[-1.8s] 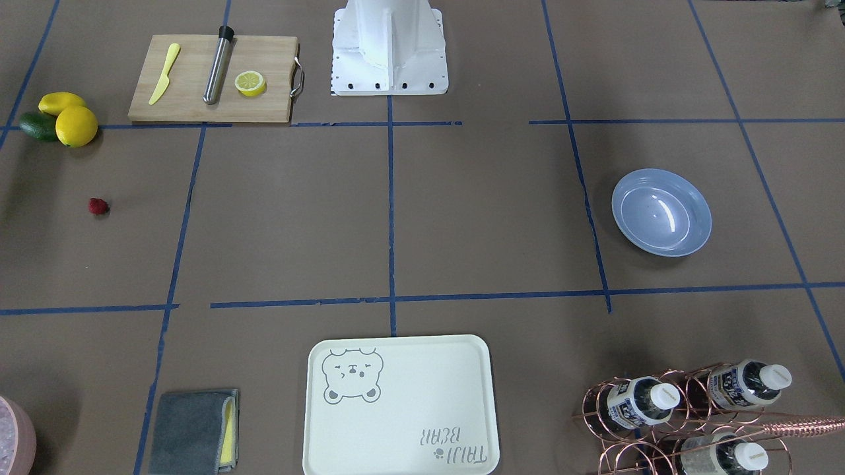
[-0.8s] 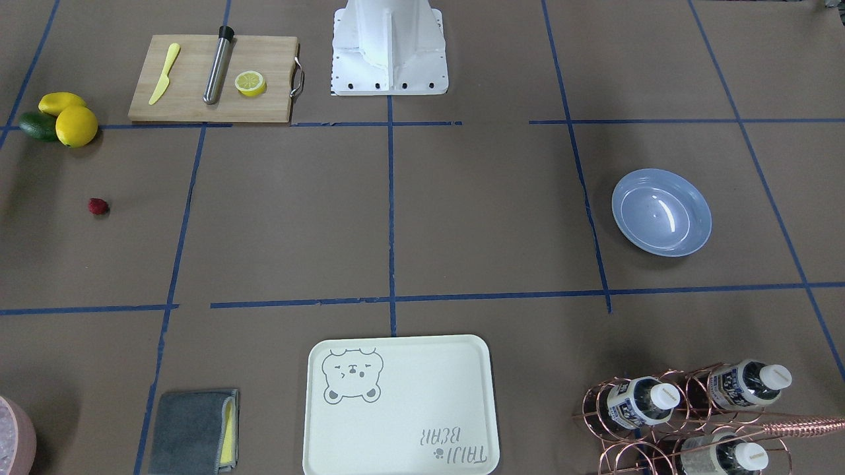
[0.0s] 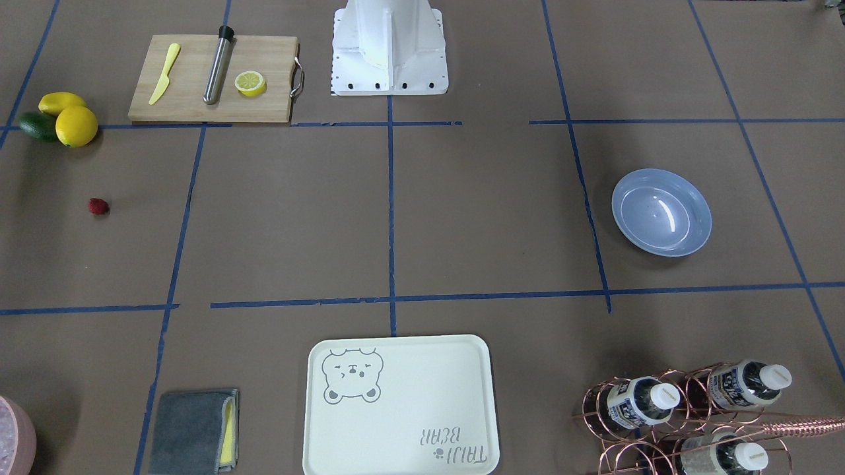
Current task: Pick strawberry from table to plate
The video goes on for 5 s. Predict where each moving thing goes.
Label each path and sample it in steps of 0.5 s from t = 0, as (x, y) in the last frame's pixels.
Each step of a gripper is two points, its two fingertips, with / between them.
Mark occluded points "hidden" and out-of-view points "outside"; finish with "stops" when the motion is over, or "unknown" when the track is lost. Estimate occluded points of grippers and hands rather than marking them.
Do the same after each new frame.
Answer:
light blue plate: (661, 212) (661, 212) (661, 212) (661, 212) (661, 212) (656, 212) (622, 210) (587, 207) (500, 203) (399, 199) (394, 198)
robot's left gripper: outside outside/(809, 191) (771, 224)/(735, 214) (736, 218)/(709, 212) (721, 219)/(696, 214) (702, 218)/(698, 218) (685, 212)/(683, 212) (625, 216)/(624, 215) (507, 227)/(506, 226) (448, 206)/(446, 206) (438, 201)/(436, 200)

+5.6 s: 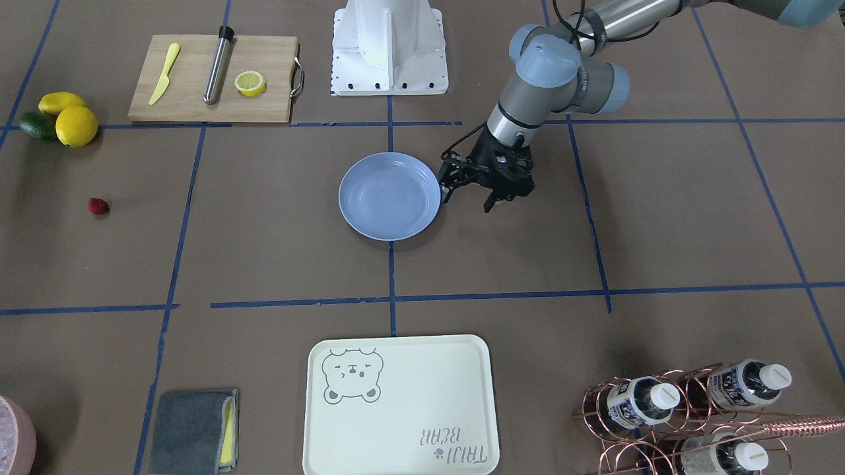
robot's left gripper: (478, 210)/(446, 203) (628, 238)/(574, 230) outside/(801, 233) outside outside outside outside stops
robot's right gripper: outside outside outside (23, 166)/outside (89, 195)/(38, 204) (117, 202)/(69, 210) (120, 200)/(79, 206) (117, 203)/(80, 209) (118, 205)/(81, 211) (113, 208)/(80, 212) (108, 209)/(92, 212)

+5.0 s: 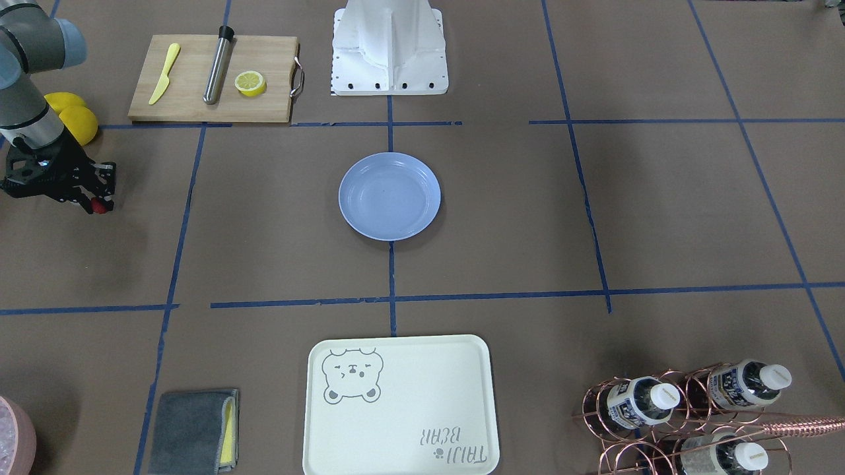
small red strawberry: (98, 206) (131, 201) (247, 199) (334, 202) (377, 211) (386, 206) (387, 200) (388, 196) stops
robot's right gripper: (110, 209)/(93, 211) (145, 204)/(129, 207) (254, 207)/(237, 208) (365, 210)/(348, 209) (391, 219)/(376, 218) (394, 216)/(379, 214) (395, 204)/(380, 202) (395, 198)/(380, 197) (398, 197)/(377, 195) (394, 202)/(347, 199) (250, 251)/(190, 253)

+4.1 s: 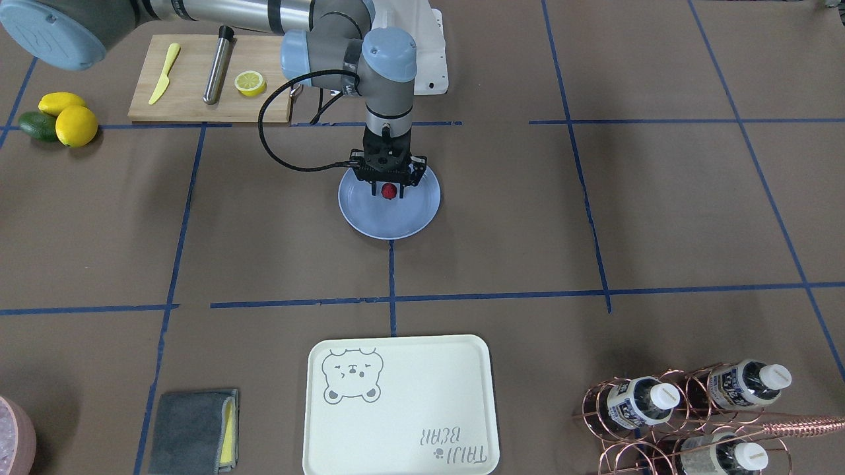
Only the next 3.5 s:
robot's right gripper: (399, 197)/(376, 195) (387, 206)/(339, 202) (222, 257)/(159, 260) outside outside outside stops

